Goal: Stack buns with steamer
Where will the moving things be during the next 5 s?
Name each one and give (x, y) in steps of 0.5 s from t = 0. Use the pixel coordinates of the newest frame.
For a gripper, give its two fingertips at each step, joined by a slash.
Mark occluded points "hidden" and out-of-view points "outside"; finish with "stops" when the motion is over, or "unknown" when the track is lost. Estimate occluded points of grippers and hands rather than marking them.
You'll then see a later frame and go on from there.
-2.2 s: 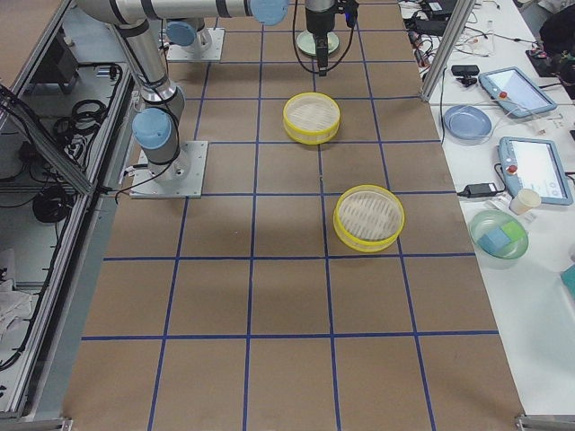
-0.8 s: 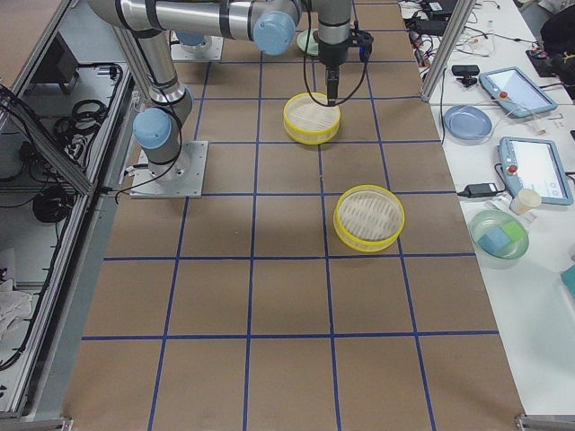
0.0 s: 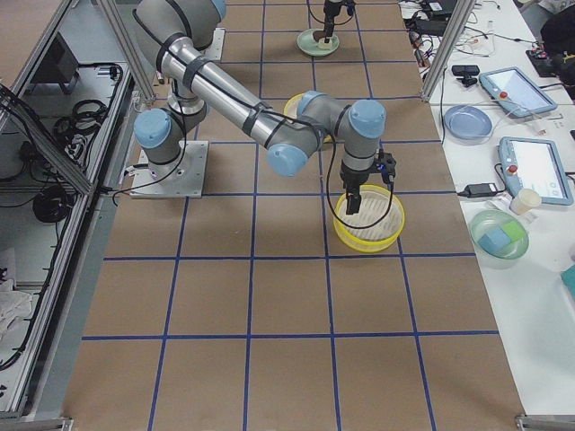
yellow steamer basket: (368, 218) (368, 218) (368, 219) (353, 222) (341, 212) (338, 194) (334, 177) (329, 159) (331, 149) (333, 139) (336, 128)
robot's left gripper: (326, 33)/(327, 43) (326, 37)/(327, 46) (325, 42)/(326, 49) (325, 43)/(325, 48) (326, 41)/(326, 41) (326, 34)/(326, 34) (320, 51)/(320, 52) (312, 84)/(312, 84) (310, 99)/(310, 100) (308, 95)/(313, 101) (312, 82)/(320, 92)
robot's right gripper: (346, 187)/(349, 212) (354, 217)/(363, 239) (354, 234)/(360, 249) (355, 244)/(356, 247) (356, 236)/(357, 239) (351, 219)/(352, 222) (345, 200)/(346, 203) (337, 184)/(338, 187) (336, 174)/(337, 176) (339, 164)/(340, 167) (340, 150)/(340, 152)

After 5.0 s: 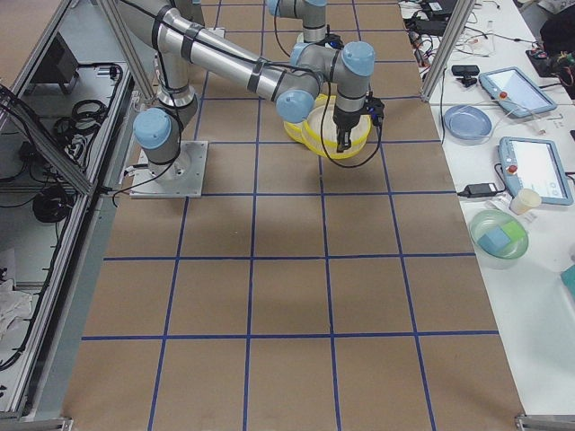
yellow steamer basket: (336, 127) (330, 115) (323, 110) (316, 105) (314, 105) stops
robot's left gripper: (313, 80)/(321, 89) (322, 40)/(328, 50) (323, 15)/(326, 27) (320, 13)/(321, 24) (321, 20)/(323, 31) (320, 31)/(321, 42) (320, 36)/(321, 42) (322, 33)/(323, 35) (324, 27)/(324, 28) (317, 42)/(318, 43) (310, 68)/(311, 69)
robot's right gripper: (339, 149)/(339, 151) (332, 137)/(332, 139) (320, 123)/(320, 125) (317, 121)/(317, 123) (316, 123)/(316, 125) (314, 125)/(314, 126) (312, 125)/(312, 127) (312, 126)/(312, 132) (324, 88)/(324, 104) (323, 52)/(323, 69) (316, 48)/(316, 66)

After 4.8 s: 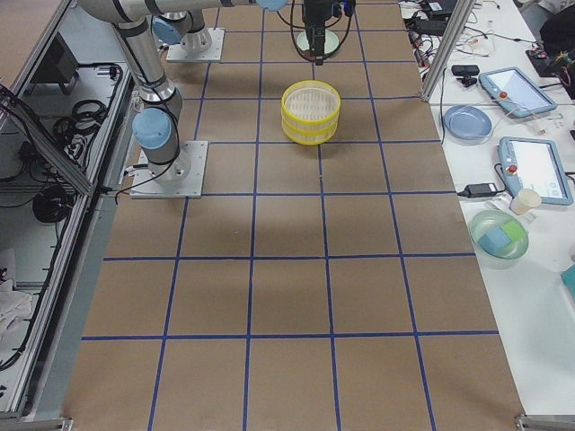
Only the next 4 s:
robot's left gripper: (313, 56)/(314, 57) (308, 79)/(309, 80) (308, 83)/(312, 87) (305, 78)/(314, 88) (315, 53)/(322, 63) (324, 3)/(327, 14) outside outside outside

